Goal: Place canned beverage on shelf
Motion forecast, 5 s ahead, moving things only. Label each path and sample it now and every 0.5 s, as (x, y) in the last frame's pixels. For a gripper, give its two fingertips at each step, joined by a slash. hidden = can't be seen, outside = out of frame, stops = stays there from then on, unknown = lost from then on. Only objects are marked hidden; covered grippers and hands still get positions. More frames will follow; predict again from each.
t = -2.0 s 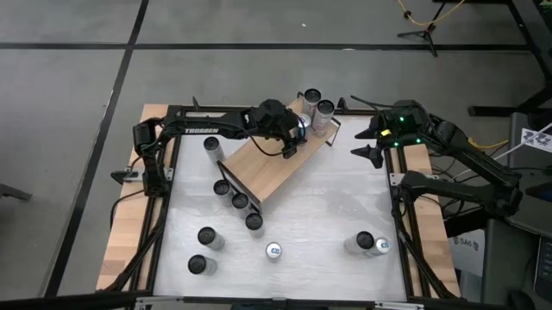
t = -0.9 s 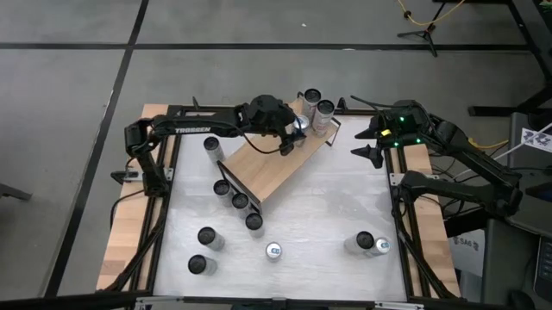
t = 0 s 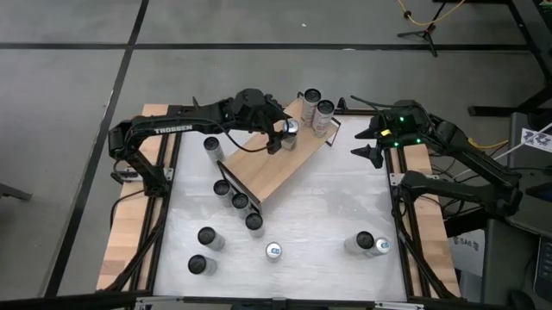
blue and silver can: (290, 134) (290, 134) (290, 134) (290, 134) (294, 132) (299, 130) stops
robot's left gripper: (293, 119)/(296, 134) (287, 115)/(290, 130) (263, 126)/(266, 139) (276, 132)/(279, 141) (284, 129)/(286, 138) (290, 124)/(293, 133) (292, 124)/(294, 133) (284, 132)/(286, 141) (286, 138)/(288, 148) stops
robot's right gripper: (351, 151)/(355, 138) (351, 151)/(355, 138) (351, 151)/(355, 138) (351, 151)/(355, 138) (351, 151)/(355, 138) (351, 151)/(355, 138) (351, 151)/(355, 138) (351, 152)/(354, 139) (360, 161)/(358, 149) (363, 162)/(361, 150) (346, 207)/(338, 190)

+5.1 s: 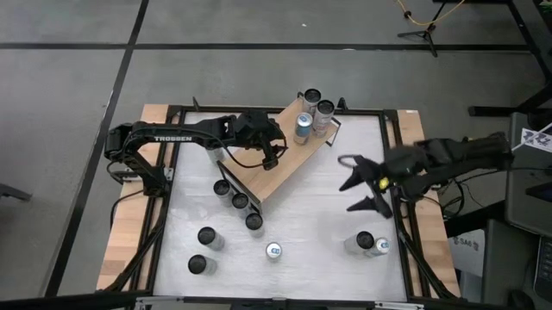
robot's right gripper: (347, 210)/(340, 193) (362, 237)/(361, 219) (378, 254)/(383, 238) (383, 254)/(389, 237) (383, 256)/(389, 239) (382, 254)/(388, 237) (376, 254)/(383, 237) (375, 253)/(382, 237) (376, 251)/(381, 239) (385, 237)/(390, 225) (366, 212)/(370, 199)

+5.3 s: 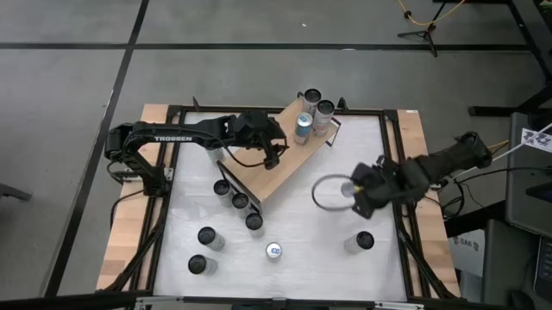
blue and silver can: (354, 189) (335, 181) (328, 177) (328, 177) (326, 177) (320, 176) (318, 175) (314, 173) (310, 171) stops
robot's left gripper: (287, 138)/(289, 146) (286, 133)/(289, 141) (284, 122)/(288, 130) (291, 137)/(293, 146) (294, 144)/(295, 162) (305, 156)/(305, 177) (311, 159)/(313, 180) (312, 162)/(314, 184) (312, 162)/(314, 184) (312, 163)/(314, 182) (312, 165)/(313, 178)
robot's right gripper: (356, 193)/(363, 181) (335, 181)/(344, 174) (330, 174)/(340, 170) (330, 174)/(340, 170) (328, 175)/(338, 171) (322, 173)/(332, 171) (319, 171)/(330, 170) (311, 168)/(321, 168) stops

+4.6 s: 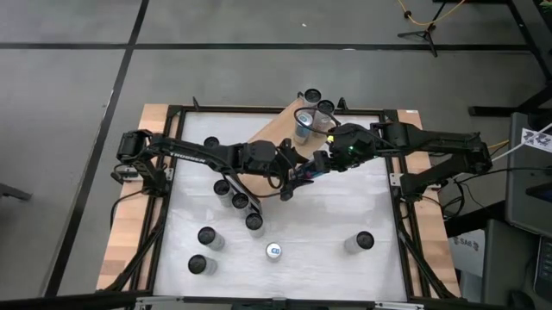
blue and silver can: (308, 171) (309, 171) (309, 171) (309, 171) (312, 170) (309, 156) (291, 138) (270, 128) (272, 129) (277, 132) (276, 134)
robot's left gripper: (312, 164)/(314, 181) (312, 165)/(313, 178) (312, 165)/(313, 178) (312, 165)/(313, 178) (312, 165)/(313, 178) (307, 155)/(309, 169) (279, 112)/(284, 127) (263, 115)/(267, 127) (275, 124)/(279, 135) (278, 127)/(282, 138) (278, 130)/(282, 141)
robot's right gripper: (310, 168)/(319, 167) (310, 168)/(319, 168) (310, 168)/(319, 168) (310, 168)/(320, 167) (307, 168)/(322, 167) (325, 153)/(336, 149) (336, 146)/(348, 138) stops

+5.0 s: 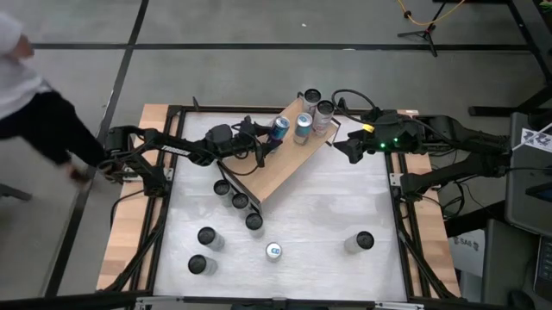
robot's right gripper: (334, 144)/(347, 136) (334, 144)/(347, 136) (334, 144)/(347, 136) (334, 144)/(347, 136) (334, 144)/(347, 136) (334, 144)/(347, 136) (321, 149)/(333, 138) (295, 152)/(305, 137) (286, 158)/(296, 143) (278, 161)/(289, 146) (278, 162)/(289, 147)

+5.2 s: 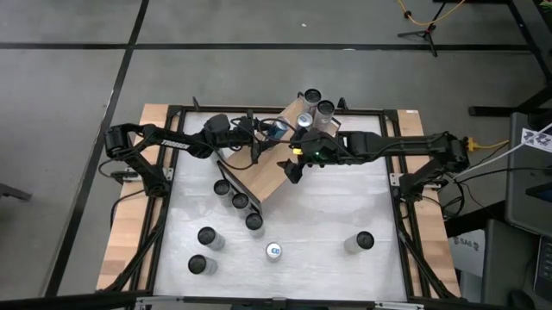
robot's right gripper: (278, 162)/(289, 147) (278, 162)/(289, 147) (271, 155)/(281, 138) (273, 129)/(283, 113) (272, 135)/(282, 120) (270, 137)/(279, 122) (267, 139)/(275, 123) stops

